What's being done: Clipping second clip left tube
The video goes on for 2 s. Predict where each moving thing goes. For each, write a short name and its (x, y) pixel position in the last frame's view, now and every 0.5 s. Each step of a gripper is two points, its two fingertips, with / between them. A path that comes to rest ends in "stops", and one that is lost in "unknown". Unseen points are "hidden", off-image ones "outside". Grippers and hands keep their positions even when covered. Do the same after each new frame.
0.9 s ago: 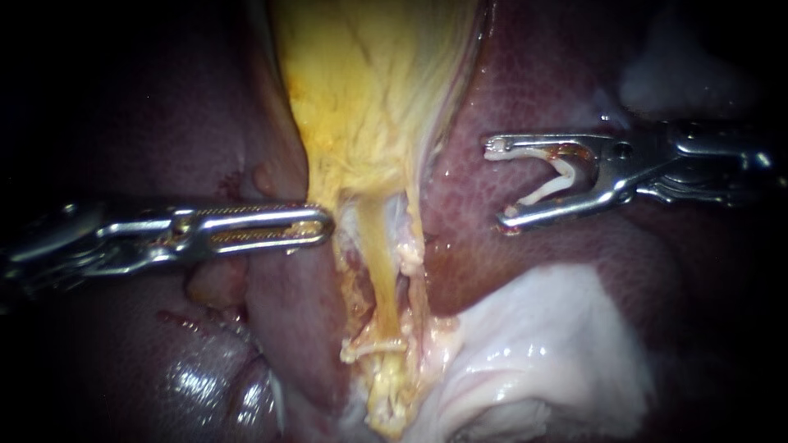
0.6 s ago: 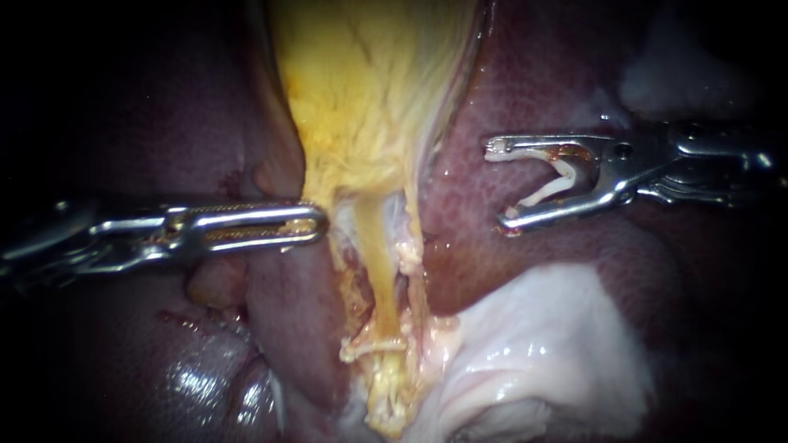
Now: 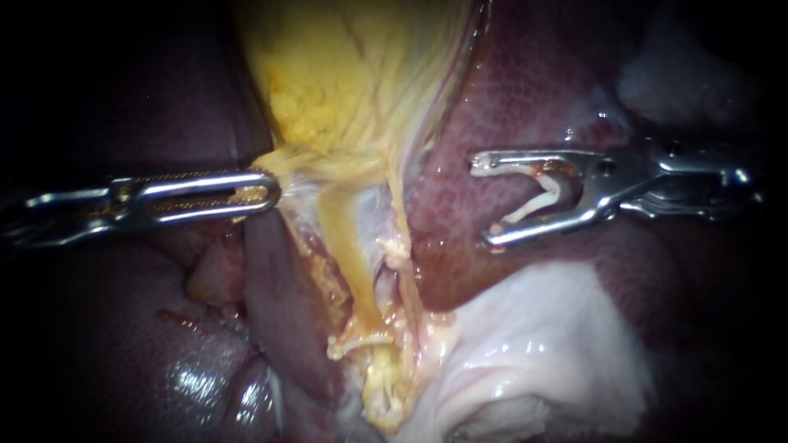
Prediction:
white surgical clip: (526, 193) (428, 293) (404, 306) (375, 334) (358, 351)
right gripper: (473, 162)/(486, 242) (385, 271)/(396, 336) (372, 279)/(372, 348) (337, 312)/(347, 377) (316, 331)/(332, 395)

